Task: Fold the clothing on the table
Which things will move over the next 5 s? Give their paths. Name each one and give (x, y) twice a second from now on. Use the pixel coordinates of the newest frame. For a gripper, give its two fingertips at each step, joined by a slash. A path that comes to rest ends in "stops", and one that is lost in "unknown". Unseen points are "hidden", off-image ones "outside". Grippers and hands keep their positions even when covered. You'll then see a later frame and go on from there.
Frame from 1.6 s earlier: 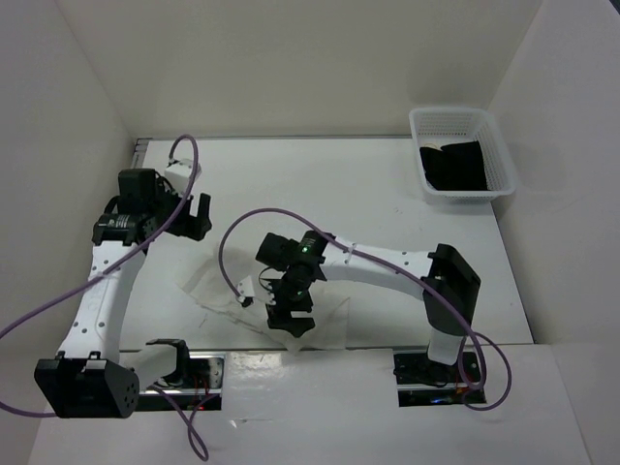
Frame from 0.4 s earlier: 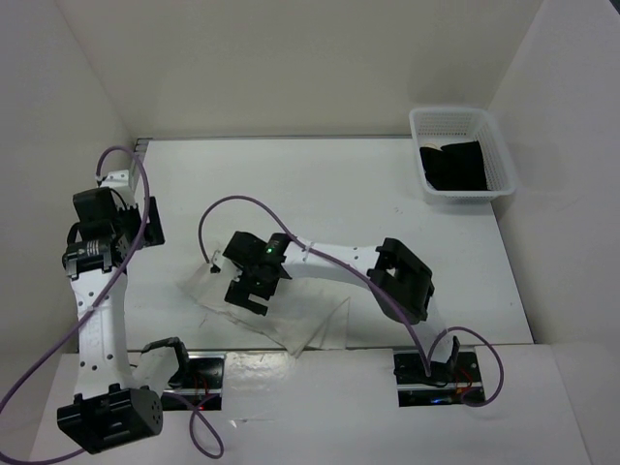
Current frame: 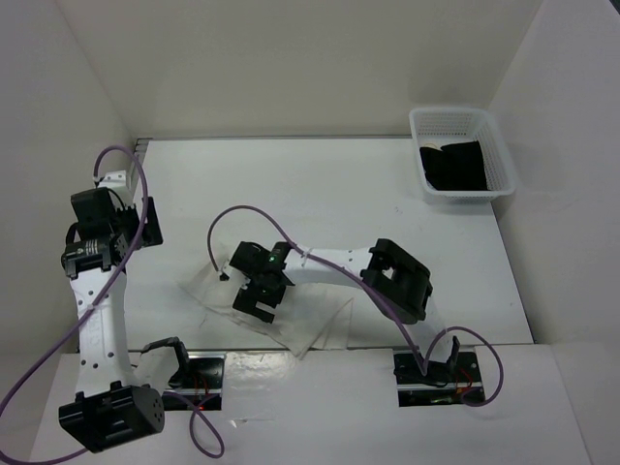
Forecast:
white pleated garment: (271, 303) (292, 280) (313, 256) (315, 254) (315, 254) (315, 253) (316, 250) (312, 236) stops
robot's left gripper: (118, 238)/(156, 231) (117, 240)/(155, 232) (118, 239)/(156, 232) (119, 239)/(157, 232) (120, 239)/(157, 232) (120, 239)/(157, 232) (120, 240)/(158, 233) (120, 240)/(158, 233) (142, 233)/(177, 232) (214, 207)/(238, 211) (239, 212)/(258, 214)
robot's right gripper: (266, 320)/(276, 291) (294, 286)/(304, 259) (313, 275)/(310, 246) (291, 237)/(299, 205) (348, 274)/(369, 252) (351, 286)/(373, 267) (359, 280)/(380, 260) (368, 252)/(384, 227) (355, 227)/(373, 202) (388, 220)/(414, 199) (411, 224)/(440, 208)

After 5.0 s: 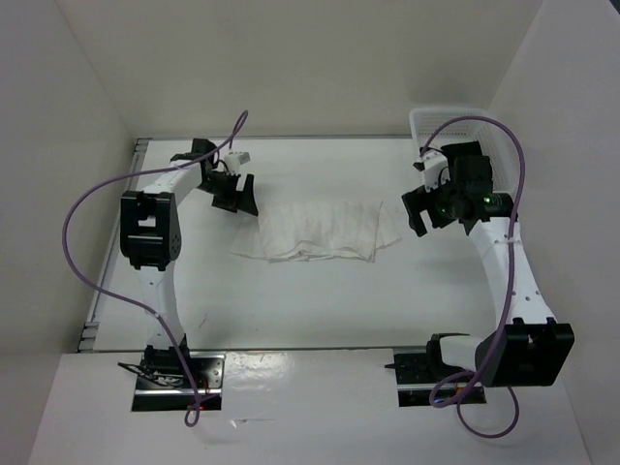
white pleated garment: (314, 232) (315, 232) (312, 234) (291, 244) (289, 246) (289, 246) (289, 246) (287, 246) (284, 249) stops
robot's left gripper: (238, 211)/(257, 213) (249, 214)/(266, 217) (260, 229)/(260, 229) (232, 242)/(232, 242) (230, 247)/(230, 247) stops
robot's right gripper: (411, 224)/(440, 208) (414, 223)/(443, 209) (416, 224)/(445, 212) (390, 235)/(414, 228) (356, 241)/(373, 235) (355, 236)/(371, 230) (358, 232)/(376, 225) (338, 238)/(353, 229) (333, 242)/(344, 234) (338, 248)/(339, 247) (345, 241)/(345, 241)

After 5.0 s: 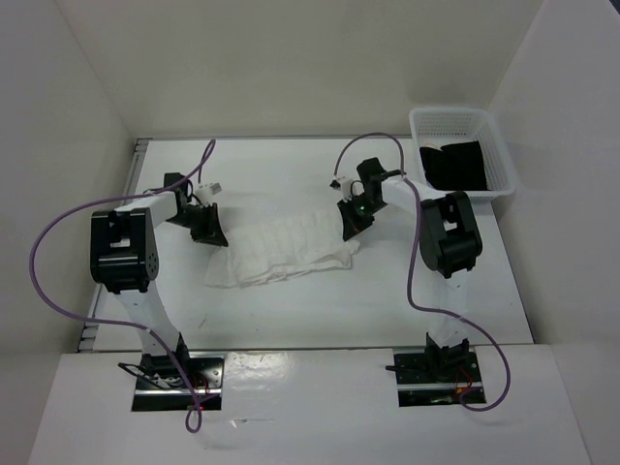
white pleated garment: (282, 249) (294, 238) (296, 235) (289, 237) (288, 244) (283, 246) (279, 248) stops
robot's left gripper: (227, 244)/(227, 244) (248, 239)/(248, 239) (254, 244)/(254, 244) (254, 244)/(254, 244) (254, 244)/(254, 244) (254, 244)/(254, 244) (254, 244)/(254, 244) (207, 222)/(229, 221) (225, 197)/(245, 205) (275, 230)/(285, 234) (268, 263)/(284, 265)
robot's right gripper: (346, 239)/(346, 239) (361, 211)/(361, 211) (332, 203)/(332, 203) (304, 198)/(304, 198) (275, 234)/(275, 234) (260, 241)/(261, 239) (248, 251)/(256, 228) (333, 217)/(350, 197) (384, 230)/(407, 214) (404, 230)/(431, 217) (403, 231)/(430, 219)

